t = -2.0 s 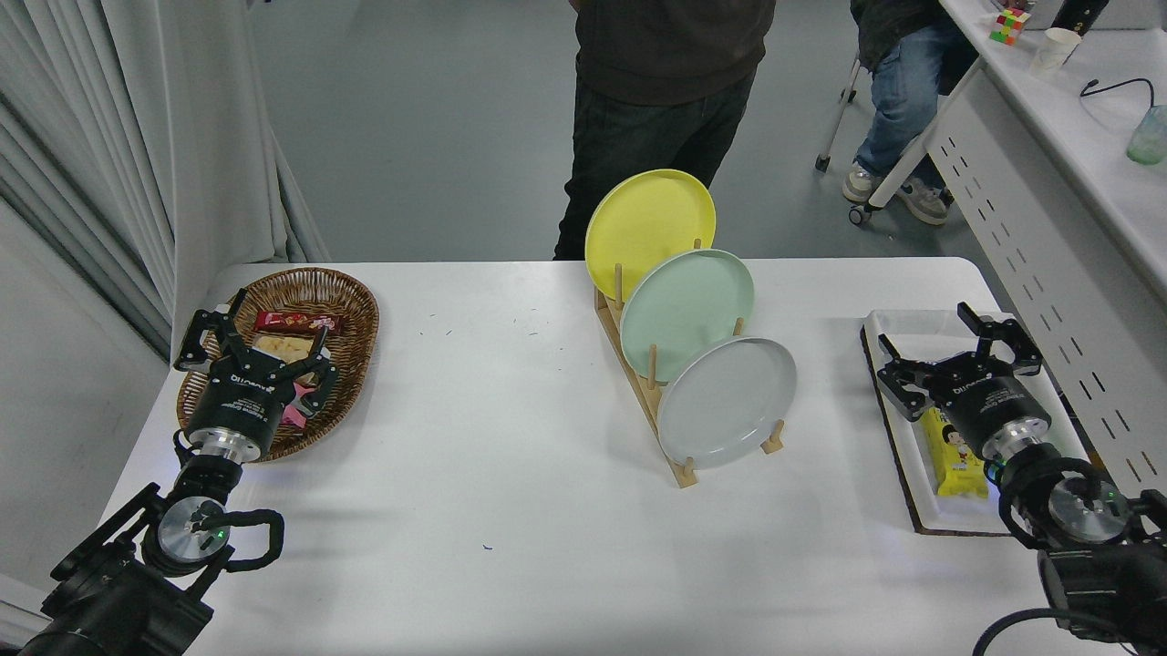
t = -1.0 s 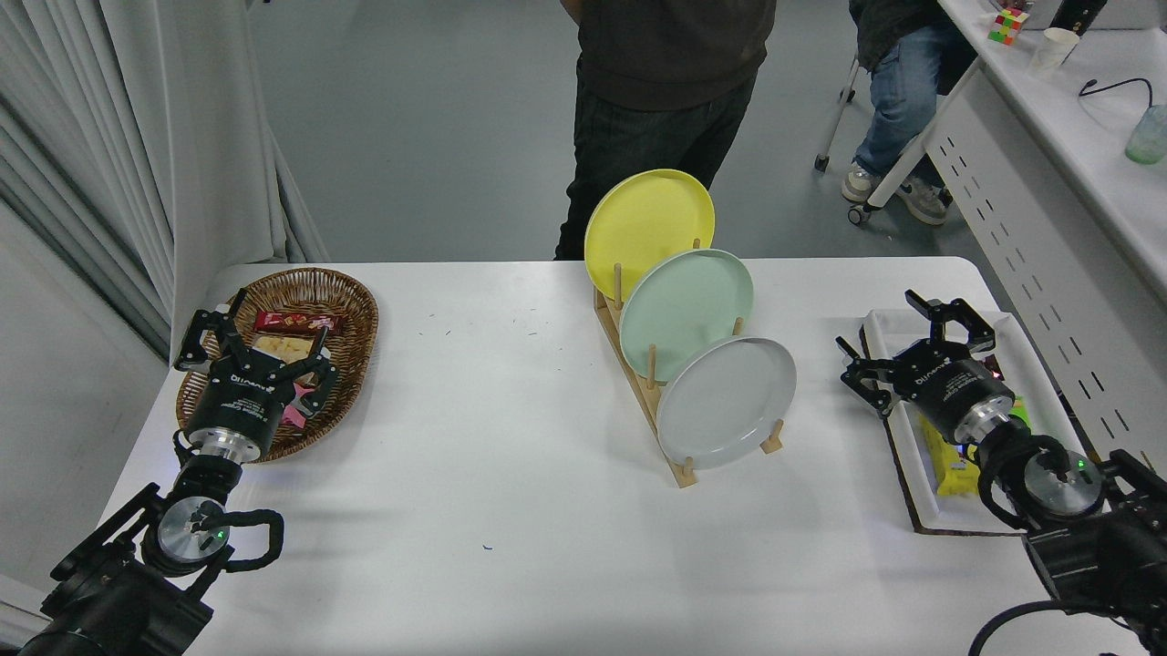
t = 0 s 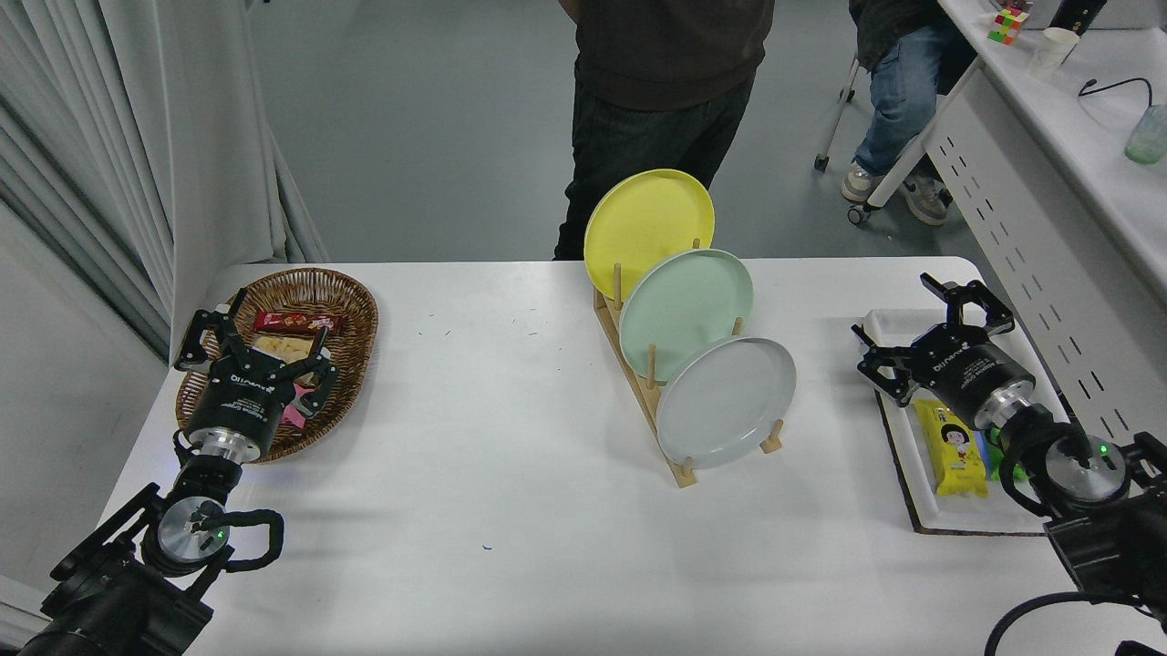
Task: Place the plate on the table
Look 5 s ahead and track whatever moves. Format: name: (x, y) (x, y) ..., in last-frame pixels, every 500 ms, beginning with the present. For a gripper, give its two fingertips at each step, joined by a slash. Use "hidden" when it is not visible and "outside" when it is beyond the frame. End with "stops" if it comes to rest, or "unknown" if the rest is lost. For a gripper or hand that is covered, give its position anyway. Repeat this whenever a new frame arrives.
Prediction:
robot's right gripper: (924, 276)/(859, 322) (937, 270)/(872, 320) (918, 272)/(874, 339) (913, 276)/(886, 350) (868, 275)/(861, 351) (834, 278)/(840, 356) (816, 301)/(830, 377) (806, 303)/(823, 379) (807, 311)/(825, 385) (786, 309)/(803, 384) (774, 283)/(785, 362)

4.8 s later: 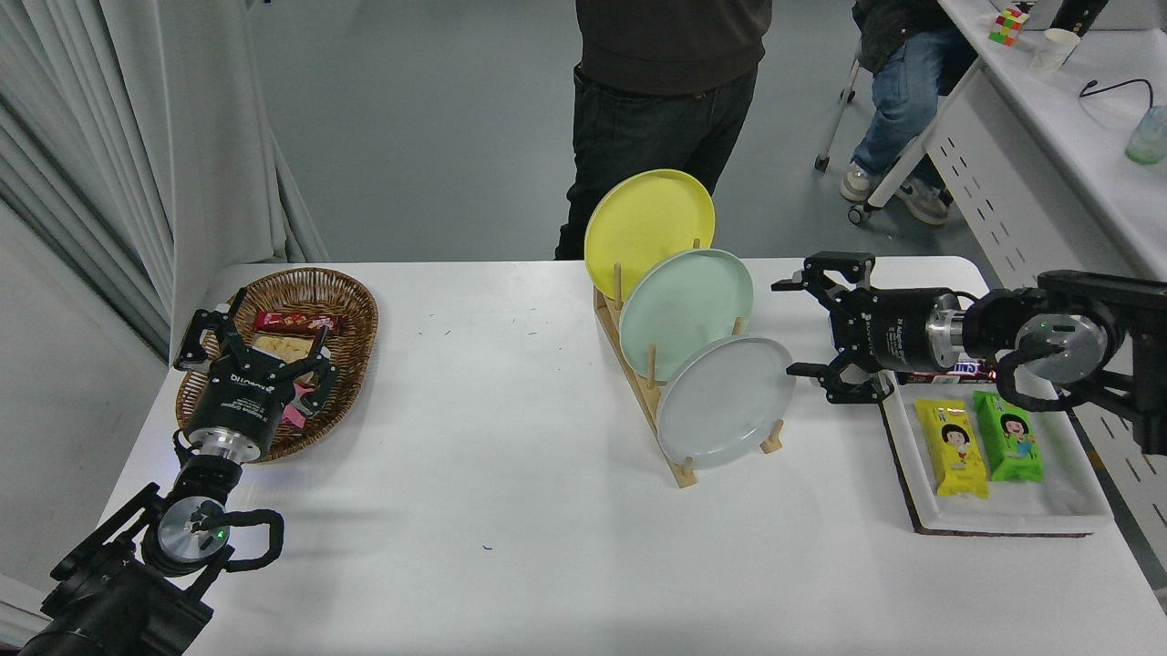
robot's right gripper: (775, 287)/(787, 364) (774, 290)/(787, 368) (771, 291)/(785, 366) (734, 298)/(747, 374) (735, 294)/(744, 372) (737, 294)/(745, 369) (730, 303)/(739, 372) (731, 305)/(740, 362) (731, 313)/(740, 364) (733, 330)/(744, 378) (726, 319)/(736, 367)

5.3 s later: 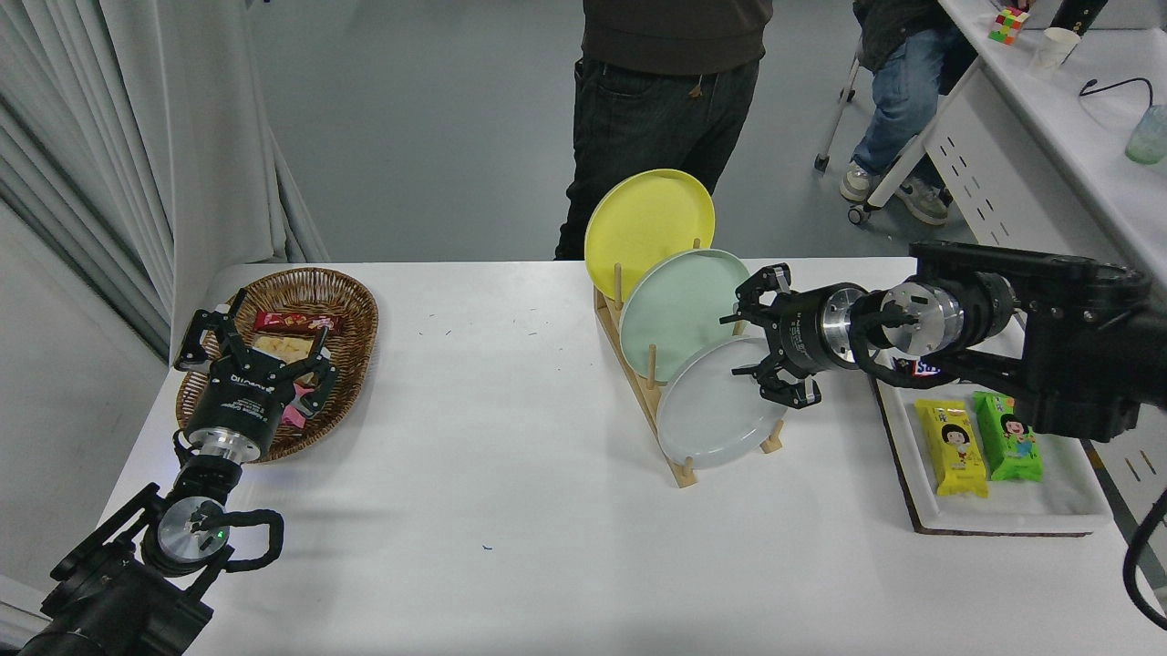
robot's right gripper: (725, 316)/(735, 363) (718, 312)/(727, 355) (717, 314)/(726, 353) (718, 316)/(726, 351) (707, 321)/(715, 354) (707, 310)/(714, 342) (711, 313)/(718, 343) (718, 316)/(724, 344) stops

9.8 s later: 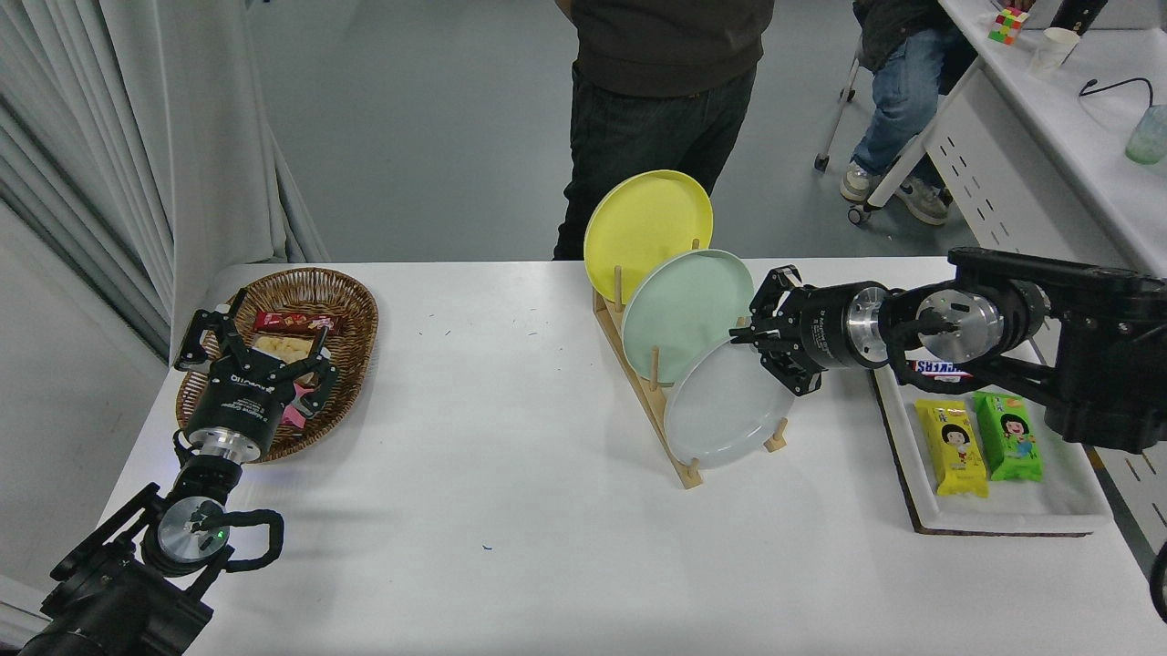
grey plate: (729, 403) (729, 403) (729, 403) (727, 403) (724, 399) (723, 389) (721, 374) (720, 346) (717, 298) (708, 232) (693, 178)
robot's right gripper: (733, 330)/(733, 330) (732, 330)/(732, 330) (732, 330)/(732, 330) (730, 330)/(730, 330) (725, 324)/(725, 324) (723, 311)/(723, 311) (723, 291)/(723, 291) (724, 263)/(724, 263) (724, 217)/(724, 217) (720, 135)/(720, 135) (710, 69)/(710, 69)

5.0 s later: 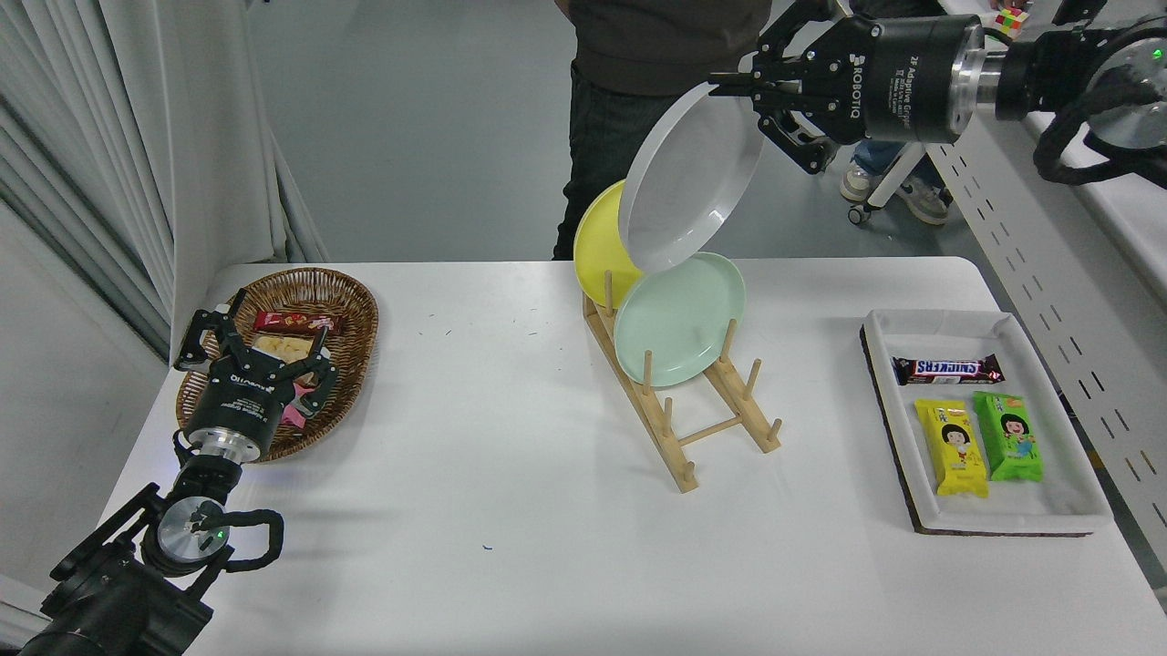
grey plate: (693, 179) (673, 161) (664, 168) (625, 208) (590, 281) (553, 338) (521, 390) (530, 436) (564, 456) (579, 502) (574, 528)
robot's right gripper: (710, 70)/(710, 70) (693, 49)/(693, 49) (678, 57)/(678, 57) (626, 106)/(626, 106) (582, 183)/(582, 183) (547, 235)/(547, 235) (503, 291)/(503, 291) (517, 342)/(517, 342) (561, 361)/(561, 361) (582, 406)/(582, 406) (579, 438)/(579, 438)

